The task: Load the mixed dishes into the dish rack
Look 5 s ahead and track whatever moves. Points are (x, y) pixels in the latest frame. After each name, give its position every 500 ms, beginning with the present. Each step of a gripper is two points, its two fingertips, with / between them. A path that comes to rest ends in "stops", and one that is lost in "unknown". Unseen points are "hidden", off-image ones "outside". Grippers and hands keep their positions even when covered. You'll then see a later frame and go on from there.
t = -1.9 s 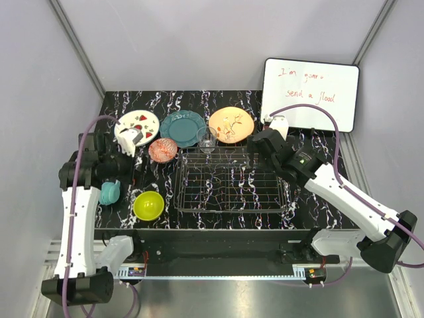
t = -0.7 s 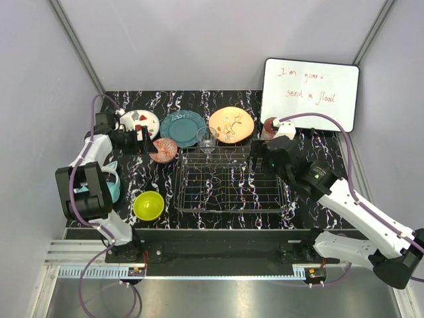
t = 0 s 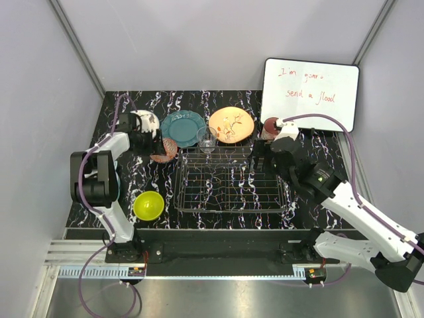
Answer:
red and blue patterned bowl: (164, 150) (165, 151) (156, 133) (162, 147) hidden hidden hidden hidden hidden (183, 169) (183, 169)
robot's left gripper: (150, 154)/(165, 153) (156, 153)/(156, 153) (134, 136)/(135, 136) (143, 138)/(143, 139) (180, 140)/(180, 140) (186, 147)/(186, 147) (174, 156)/(174, 156) (178, 157)/(182, 160) (173, 129)/(193, 141) (121, 168)/(137, 178) (129, 196)/(142, 208)
robot's right gripper: (249, 158)/(272, 158) (250, 160)/(271, 160) (251, 162)/(270, 162) (258, 162)/(275, 162) (256, 164)/(273, 165) (258, 165)/(275, 166) (263, 163)/(281, 165) (261, 163)/(282, 165) (259, 164)/(283, 165) (259, 167)/(283, 168) (260, 169)/(284, 170)

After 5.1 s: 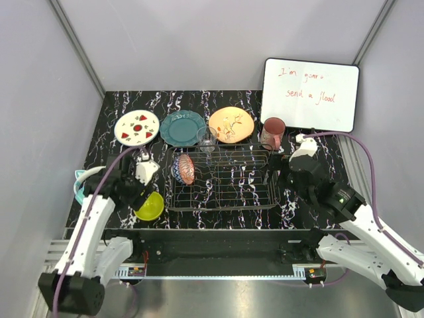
lime green bowl: (148, 205) (148, 205) (148, 206) (141, 168) (156, 168) hidden (178, 185) (180, 191) (181, 195) stops
robot's left gripper: (130, 192)/(143, 203) (132, 193)/(143, 202) (141, 204)/(141, 204) (127, 160)/(127, 161) (141, 157)/(141, 158) (158, 161)/(159, 162) (169, 171)/(169, 172) (173, 179)/(174, 180) (177, 173)/(182, 195) (166, 138)/(184, 159) (118, 147)/(144, 158)
robot's right gripper: (261, 169)/(285, 171) (259, 170)/(283, 171) (261, 170)/(285, 171) (262, 170)/(286, 172) (264, 171)/(288, 172) (266, 171)/(289, 172) (270, 171)/(294, 173) (276, 172)/(299, 174) (278, 174)/(301, 176) (268, 174)/(292, 176) (215, 172)/(234, 175)

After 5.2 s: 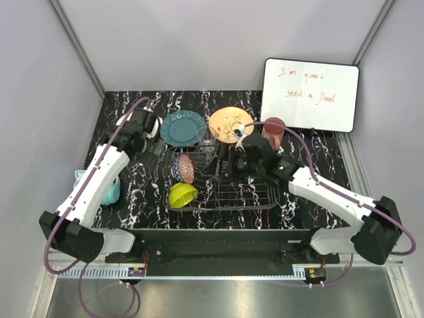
red and blue patterned bowl: (183, 169) (183, 169) (181, 166) (184, 165) (193, 164) stops
lime green bowl: (183, 195) (183, 195) (180, 193) (182, 191) (190, 191) stops
wire dish rack: (223, 178) (223, 178) (220, 177) (223, 176) (230, 177) stops
robot's left gripper: (122, 153)/(146, 164) (136, 160)/(155, 168) (140, 162)/(158, 169) (141, 165)/(157, 171) (154, 167)/(169, 175) (129, 153)/(145, 157) (127, 141)/(141, 145) (136, 138)/(149, 146) (136, 137)/(147, 145) (137, 137)/(145, 143) (142, 141)/(142, 141)
robot's right gripper: (203, 173)/(220, 178) (186, 185)/(200, 193) (177, 184)/(190, 194) (175, 176)/(186, 185) (181, 175)/(194, 182) (197, 180)/(214, 182) (223, 162)/(241, 159) (225, 163)/(244, 158) (228, 161)/(246, 157) stops

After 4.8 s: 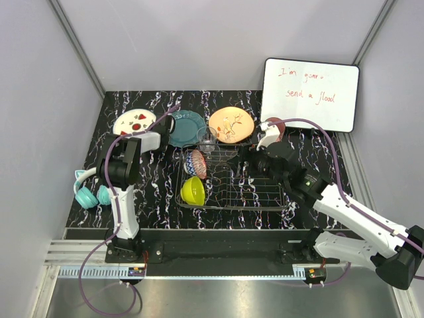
white watermelon plate: (135, 127) (121, 132) (122, 128) (136, 123) (174, 126) (202, 147) (214, 157) (222, 155) (224, 151) (224, 151) (225, 156)
robot's left gripper: (140, 142)/(143, 144) (139, 143)/(139, 143) (140, 127)/(140, 127) (145, 113)/(145, 113) (176, 119)/(176, 119) (202, 134)/(202, 134) (214, 159)/(214, 159) (225, 151)/(225, 151) (227, 130)/(227, 130) (232, 137)/(232, 137) (237, 141)/(237, 141)
robot's right gripper: (228, 161)/(246, 157) (229, 161)/(246, 158) (231, 163)/(247, 159) (236, 164)/(251, 160) (253, 161)/(272, 158) (256, 164)/(275, 162) (257, 153)/(279, 154) (265, 157)/(286, 159) (264, 161)/(285, 162) (261, 162)/(281, 163) (259, 162)/(280, 164)

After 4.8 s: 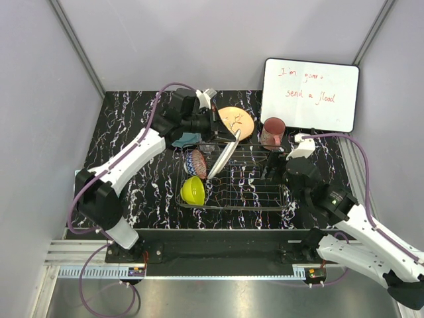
robot's left gripper: (235, 138)/(235, 138) (235, 147)/(235, 147) (236, 146)/(236, 146) (237, 146)/(237, 146) (237, 146)/(237, 146) (230, 143)/(230, 143) (173, 107)/(180, 99) (150, 122)/(158, 115) (149, 127)/(158, 120) stops
robot's right gripper: (260, 162)/(280, 164) (256, 162)/(279, 163) (220, 168)/(244, 162) (212, 174)/(234, 168) (222, 167)/(234, 165) (234, 163)/(236, 162) (240, 156)/(242, 155) (234, 149)/(235, 147) (233, 158)/(233, 156) (234, 158)/(235, 156) (226, 160)/(236, 142)

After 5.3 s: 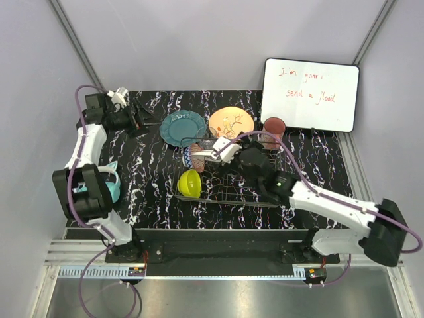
teal scalloped plate: (183, 129) (183, 129) (183, 129) (186, 129) (193, 129) (169, 135) (155, 143) (145, 145) (148, 148) (173, 154) (188, 163)
clear drinking glass: (207, 139) (207, 139) (207, 139) (210, 139) (217, 140) stops
robot's left gripper: (150, 130)/(161, 122) (151, 121)/(166, 114) (155, 134)/(169, 125) (167, 130)/(178, 124) (173, 130)/(173, 130) (152, 131)/(152, 131) (142, 136)/(142, 136) (137, 134)/(137, 134) (140, 137)/(140, 137) (173, 155)/(173, 156) (189, 164)/(190, 165)
robot's right gripper: (228, 157)/(244, 138) (238, 142)/(263, 125) (235, 145)/(260, 129) (235, 147)/(259, 131) (238, 147)/(263, 132) (236, 150)/(260, 135) (236, 152)/(260, 137) (238, 154)/(262, 139) (250, 151)/(275, 138) (259, 152)/(285, 141) (259, 152)/(285, 141)

